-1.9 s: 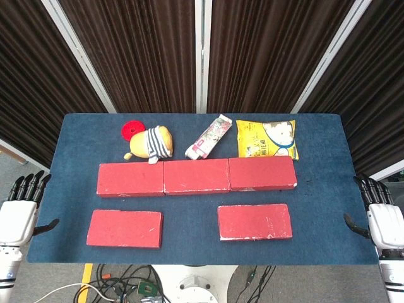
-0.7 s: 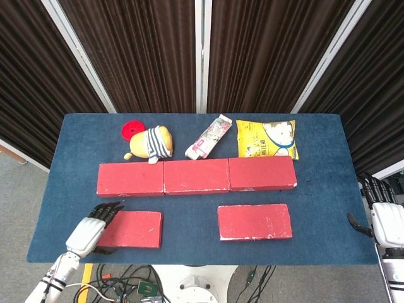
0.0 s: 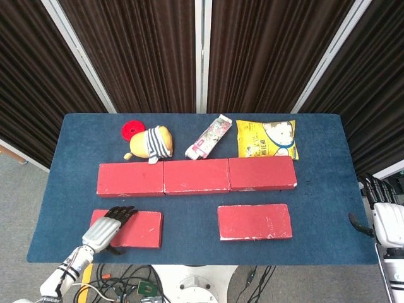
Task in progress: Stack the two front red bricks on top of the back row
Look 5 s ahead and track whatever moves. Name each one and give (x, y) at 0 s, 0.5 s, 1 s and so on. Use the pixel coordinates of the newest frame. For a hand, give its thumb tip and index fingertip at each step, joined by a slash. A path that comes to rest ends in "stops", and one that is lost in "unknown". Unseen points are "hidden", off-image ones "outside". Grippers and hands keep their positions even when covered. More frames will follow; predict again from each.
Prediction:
red brick: (124, 229) (124, 229) (125, 229) (125, 229) (125, 224) (130, 200) (141, 181) (145, 177) (146, 175) stops
left robot hand: (124, 252)/(138, 211) (124, 250)/(139, 210) (124, 249)/(139, 209) (124, 249)/(140, 209) (124, 244)/(139, 203) (129, 220)/(143, 179) (139, 199)/(154, 161) (145, 194)/(157, 157) (147, 191)/(158, 155) stops

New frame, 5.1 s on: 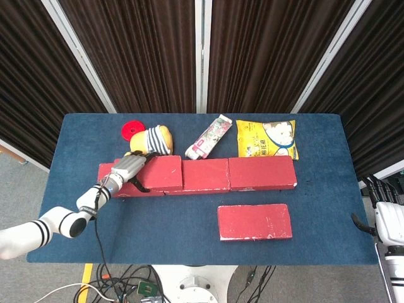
left robot hand: (150, 191)/(160, 154) (151, 191)/(162, 155) (151, 192)/(162, 155) (150, 193)/(163, 155) (151, 191)/(163, 153) (148, 189)/(160, 149) (124, 185)/(133, 142) (78, 209)/(77, 164) (67, 221)/(62, 176) (65, 222)/(60, 178) (64, 223)/(58, 179)
right robot hand: (352, 214)/(363, 178) (353, 215)/(364, 178) (352, 215)/(363, 178) (352, 215)/(363, 178) (353, 215)/(364, 178) (354, 215)/(365, 178) (345, 216)/(352, 177) (302, 237)/(291, 194) (274, 244)/(255, 205) (266, 243)/(245, 204) (261, 242)/(242, 203)

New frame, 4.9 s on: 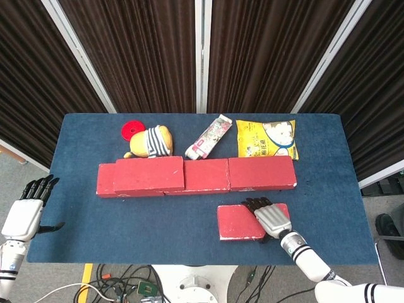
red brick: (254, 222) (253, 221) (241, 183) (230, 164) (225, 167) (222, 169) (221, 171) (220, 172) (219, 172) stops
right robot hand: (261, 242)/(242, 203) (260, 240)/(243, 200) (247, 203)/(229, 161) (236, 182)/(217, 145) (231, 185)/(212, 150) (228, 187)/(210, 152) (226, 187)/(209, 152) (225, 188)/(209, 153) (224, 189)/(208, 153) stops

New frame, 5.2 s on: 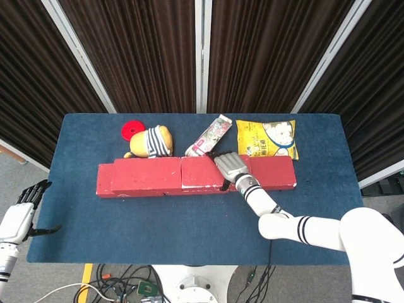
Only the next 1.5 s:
right robot hand: (221, 189)/(206, 153) (223, 191)/(206, 154) (224, 192)/(206, 154) (276, 194)/(262, 152)

